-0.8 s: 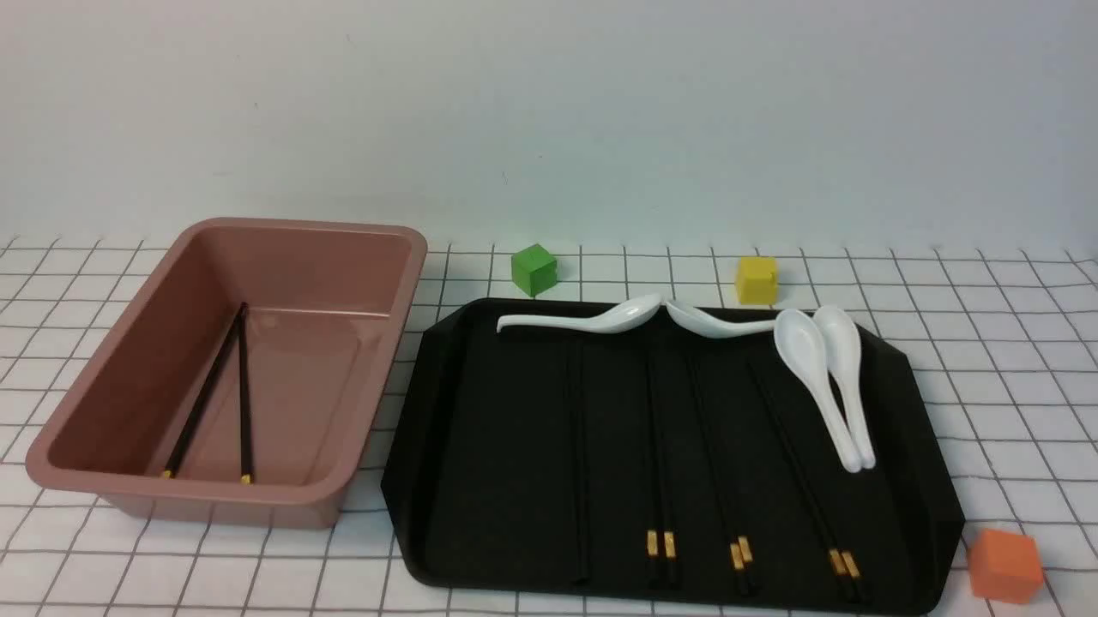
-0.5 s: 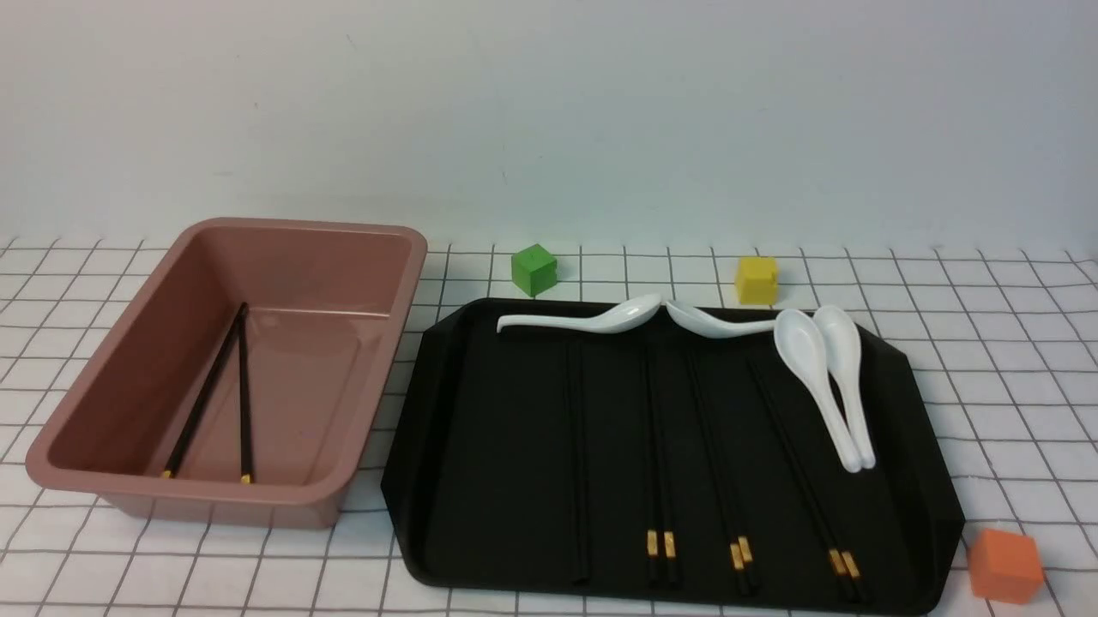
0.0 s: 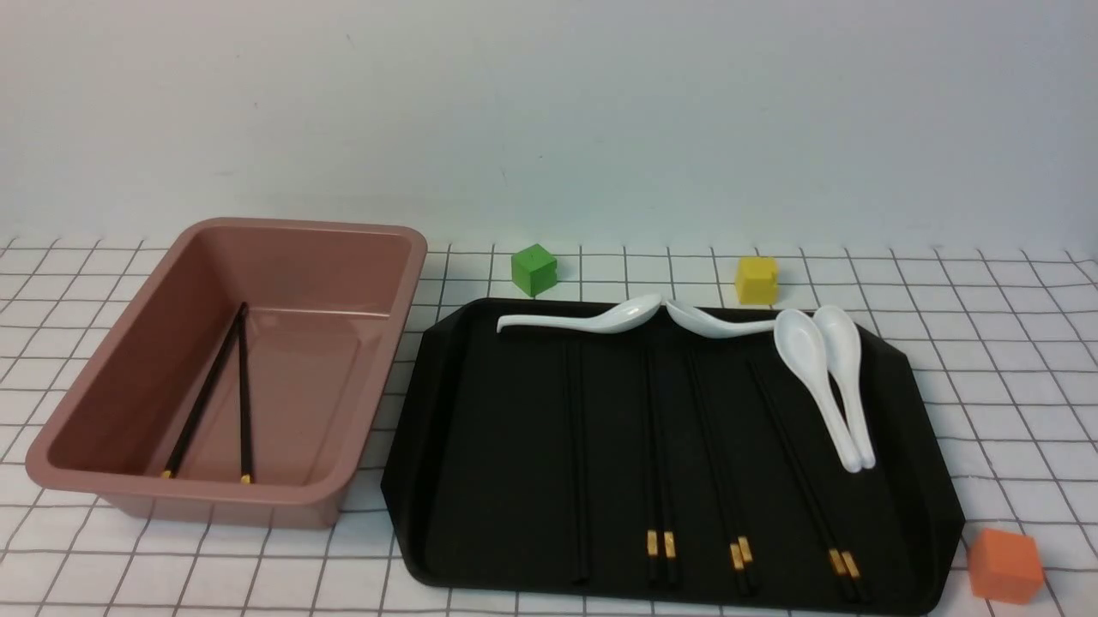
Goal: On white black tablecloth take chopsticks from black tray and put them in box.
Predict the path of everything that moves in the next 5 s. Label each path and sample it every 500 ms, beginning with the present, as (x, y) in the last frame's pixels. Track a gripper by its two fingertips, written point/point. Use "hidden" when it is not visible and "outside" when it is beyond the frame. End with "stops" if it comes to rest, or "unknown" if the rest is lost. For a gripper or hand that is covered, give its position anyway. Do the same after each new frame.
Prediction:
pair of plain black chopsticks: (578, 459) (578, 459) (578, 459) (578, 459) (578, 459) (578, 459) (534, 355) (283, 295) (284, 369) (285, 399) (285, 399)
robot's left gripper: outside outside outside (275, 550)/(275, 550) (546, 505)/(592, 498) (557, 544)/(604, 542) (527, 434)/(543, 432) (271, 372)/(287, 370) (203, 390)/(226, 389) (58, 549)/(58, 549) outside

